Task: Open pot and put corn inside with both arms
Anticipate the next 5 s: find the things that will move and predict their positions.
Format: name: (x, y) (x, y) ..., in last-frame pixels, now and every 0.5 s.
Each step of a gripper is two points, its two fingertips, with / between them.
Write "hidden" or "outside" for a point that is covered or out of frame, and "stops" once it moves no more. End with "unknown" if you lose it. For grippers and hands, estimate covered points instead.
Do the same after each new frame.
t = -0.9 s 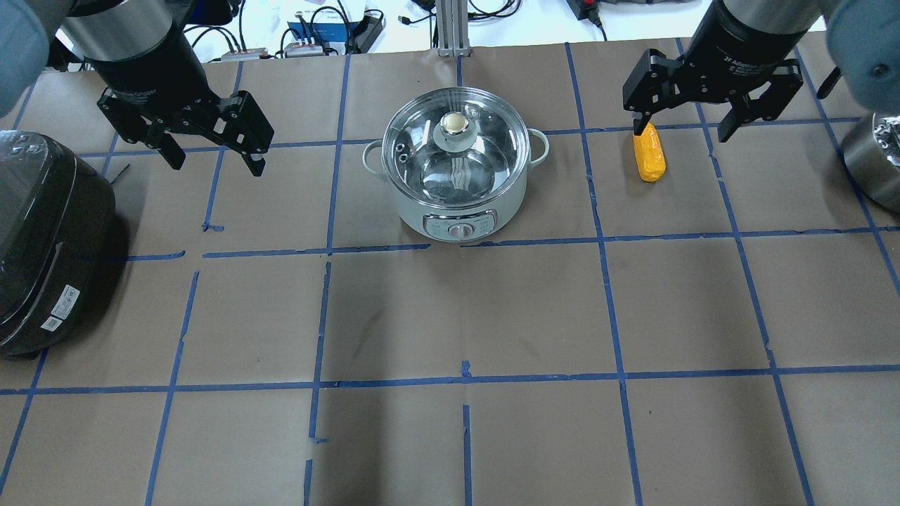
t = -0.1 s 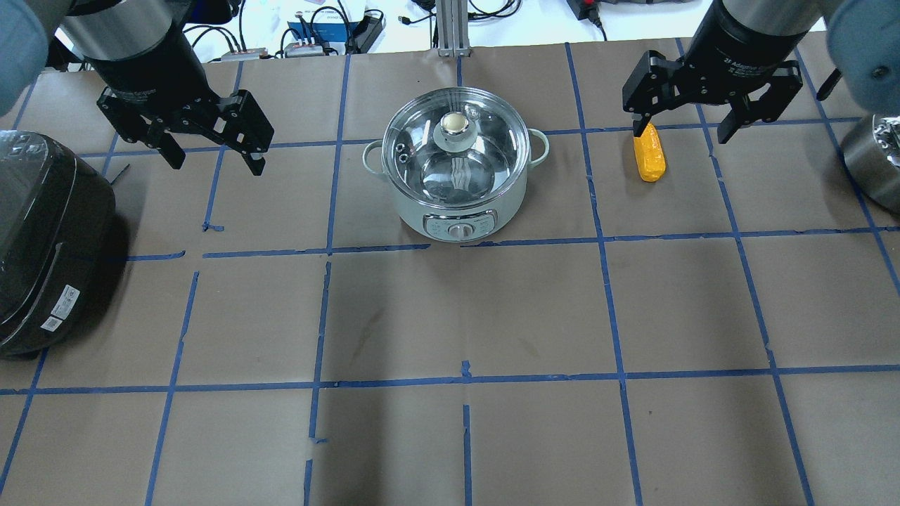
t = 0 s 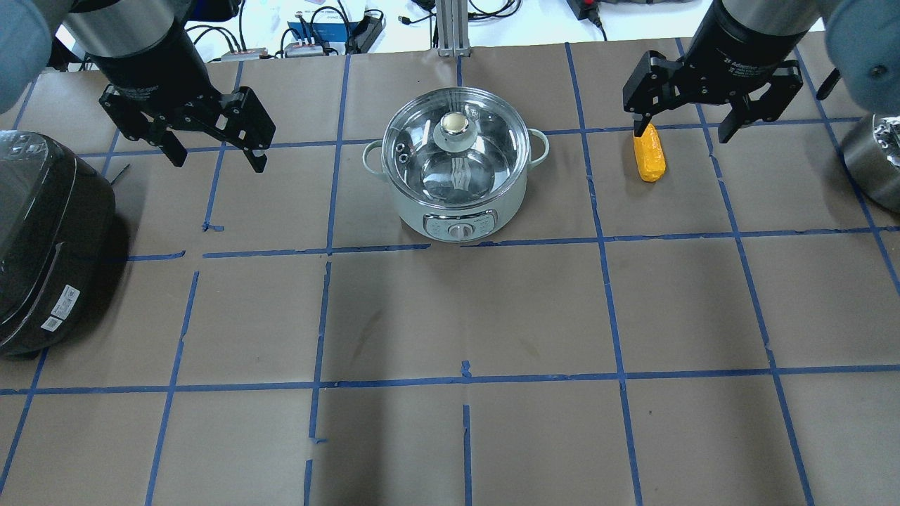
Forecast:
glass pot lid with knob: (456, 145) (456, 145) (456, 145) (456, 145) (460, 148) (452, 139) (377, 132) (246, 134) (256, 174) (269, 194) (269, 194)
yellow corn cob: (648, 150) (648, 150) (648, 150) (649, 150) (655, 142) (661, 129) (659, 117) (641, 109) (491, 111) (449, 135) (458, 150)
robot's left gripper: (189, 161)/(262, 165) (290, 137)/(355, 130) (390, 117)/(447, 107) (421, 120)/(475, 108) (440, 129)/(478, 121) (439, 113)/(469, 109) (312, 84)/(343, 84) (228, 122)/(254, 124) (241, 157)/(265, 159) (248, 171)/(276, 172) (234, 157)/(279, 158)
robot's right gripper: (639, 131)/(716, 137) (631, 142)/(700, 145) (624, 131)/(676, 130) (627, 152)/(667, 149) (645, 157)/(650, 156) (653, 140)/(654, 139) (659, 134)/(659, 134) (610, 120)/(610, 120) (488, 120)/(488, 120) (451, 141)/(451, 141) (465, 165)/(465, 165)

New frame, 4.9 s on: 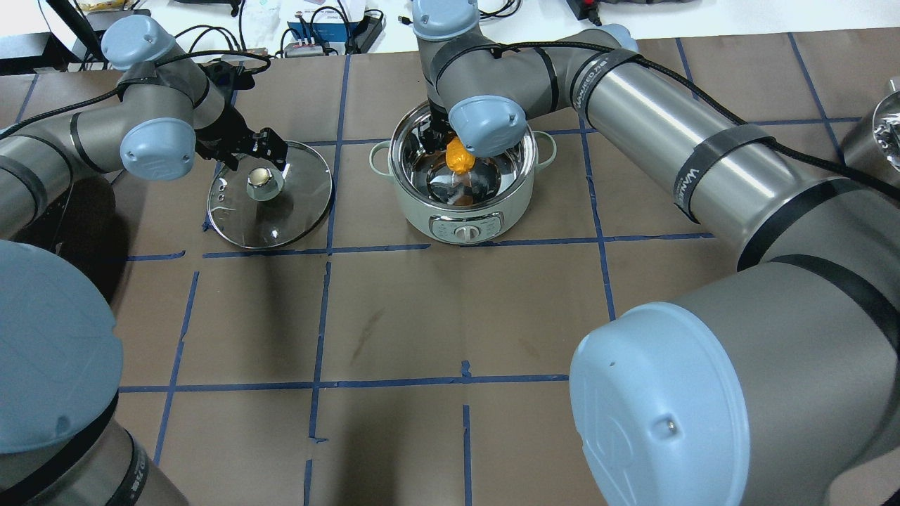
yellow corn cob: (457, 148) (462, 162) (480, 166) (488, 163) (496, 160) stops
robot's left gripper: (236, 160)/(280, 160) (220, 149)/(275, 150) (195, 151)/(263, 157) (181, 155)/(253, 162) (177, 165)/(250, 172) (176, 167)/(249, 174) (172, 166)/(245, 173) (172, 169)/(245, 175) (174, 173)/(247, 179) stops
robot's right gripper: (465, 162)/(465, 162) (463, 172)/(472, 171) (451, 144)/(498, 141) (510, 114)/(570, 113) (567, 140)/(635, 139) (569, 147)/(638, 147) (570, 145)/(639, 145) (571, 144)/(640, 143) stops

